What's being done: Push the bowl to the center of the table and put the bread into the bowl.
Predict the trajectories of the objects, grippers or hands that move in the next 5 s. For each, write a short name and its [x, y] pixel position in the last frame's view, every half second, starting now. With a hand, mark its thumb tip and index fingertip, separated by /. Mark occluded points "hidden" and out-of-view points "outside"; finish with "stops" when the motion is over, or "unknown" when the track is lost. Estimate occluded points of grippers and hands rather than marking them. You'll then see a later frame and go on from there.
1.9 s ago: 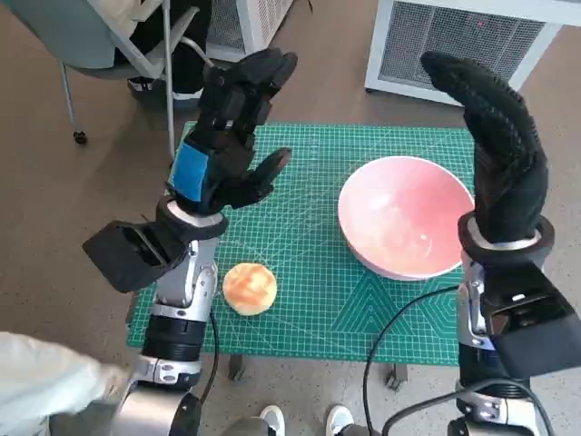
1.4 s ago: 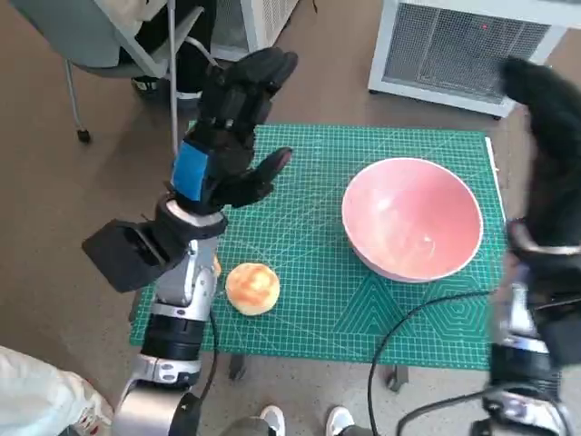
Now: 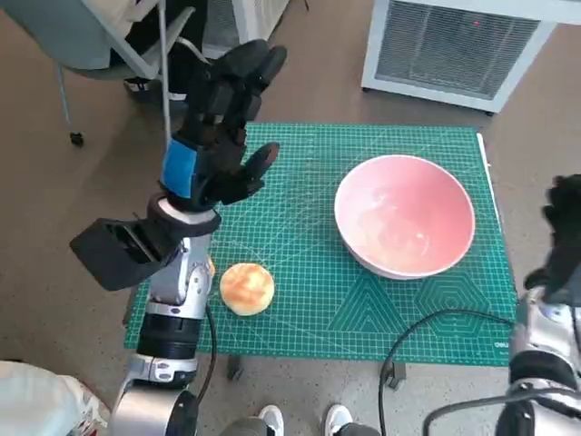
pink bowl: [407, 218] [404, 216] [399, 213] [382, 207] [360, 208] [352, 208] stops
left robot hand: [276, 146]/[282, 51] [265, 148]/[269, 51] [254, 150]/[255, 52] [242, 152]/[240, 56] [235, 157]/[232, 61] [221, 163]/[218, 69] [163, 192]/[209, 104] [143, 213]/[182, 149] [146, 237]/[199, 187] [152, 256]/[211, 215] [161, 263]/[219, 226]
right robot hand: [579, 182]/[558, 182] [545, 175]/[515, 174] [510, 169]/[475, 167] [480, 164]/[446, 163] [458, 154]/[422, 155] [459, 140]/[421, 142] [515, 72]/[445, 44] [507, 127]/[393, 60] [509, 140]/[393, 68] [510, 145]/[394, 72] [513, 145]/[397, 74]

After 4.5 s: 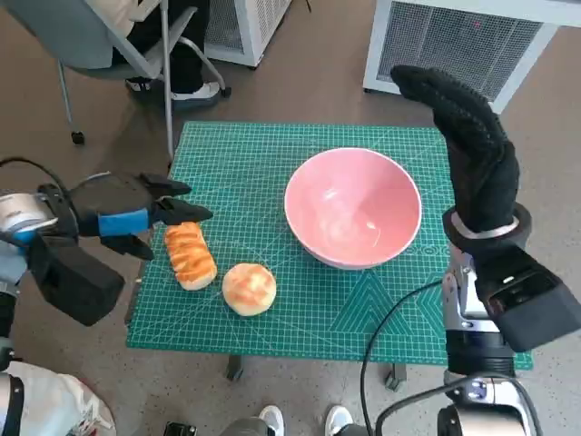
long ridged bread: [191, 254] [191, 254] [191, 254] [191, 252] [186, 252] [193, 209] [222, 162] [313, 152] [347, 175] [346, 185] [345, 196]
left robot hand: [152, 256]/[211, 215] [161, 263]/[219, 226] [165, 272]/[222, 241] [174, 269]/[221, 248] [172, 268]/[213, 250] [174, 223]/[220, 202] [197, 173]/[250, 149] [284, 163]/[345, 136] [318, 184]/[379, 162] [308, 191]/[374, 159] [298, 199]/[368, 155]
right robot hand: [510, 145]/[394, 72] [513, 145]/[397, 74] [517, 145]/[400, 74] [519, 151]/[403, 78] [518, 154]/[403, 80] [517, 154]/[404, 81] [517, 154]/[404, 82] [520, 156]/[406, 82] [533, 165]/[416, 84] [539, 171]/[423, 86] [545, 177]/[430, 89]

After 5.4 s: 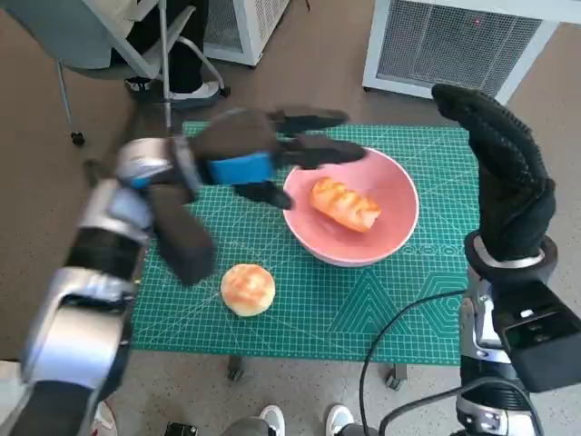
long ridged bread: [345, 204] [348, 206] [344, 217] stops
round bread bun: [250, 289] [250, 289] [250, 289] [250, 289] [250, 289] [251, 289] [251, 285] [235, 276] [260, 200] [327, 170] [359, 183]
left robot hand: [290, 204]/[364, 153] [230, 226]/[293, 184] [205, 258]/[265, 223] [210, 282]/[268, 246] [219, 300]/[274, 267] [229, 308]/[282, 278] [233, 302]/[281, 280] [221, 293]/[265, 272] [234, 216]/[288, 185] [307, 195]/[361, 157] [341, 209]/[399, 173]
right robot hand: [550, 182]/[436, 91] [559, 181]/[439, 91] [552, 179]/[433, 92] [549, 174]/[431, 91] [548, 173]/[431, 91] [549, 174]/[432, 92] [552, 176]/[432, 93] [551, 178]/[433, 94] [548, 174]/[432, 94] [543, 170]/[428, 91] [545, 168]/[428, 87]

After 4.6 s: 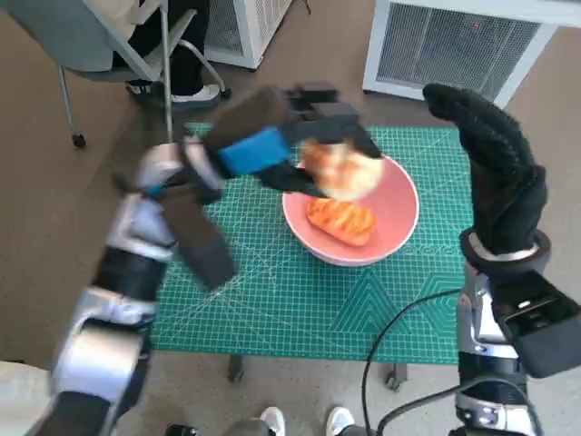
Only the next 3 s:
round bread bun: [342, 166] [363, 187] [355, 212] [347, 236] stops
left robot hand: [324, 193]/[379, 154] [345, 213]/[404, 177] [353, 203]/[404, 142] [360, 192]/[404, 106] [340, 144]/[353, 20] [313, 126]/[317, 16] [306, 127]/[312, 11]
right robot hand: [542, 169]/[427, 91] [546, 168]/[428, 86] [553, 168]/[435, 82] [561, 168]/[441, 77] [578, 156]/[458, 58] [579, 144]/[464, 37] [579, 145]/[459, 34]

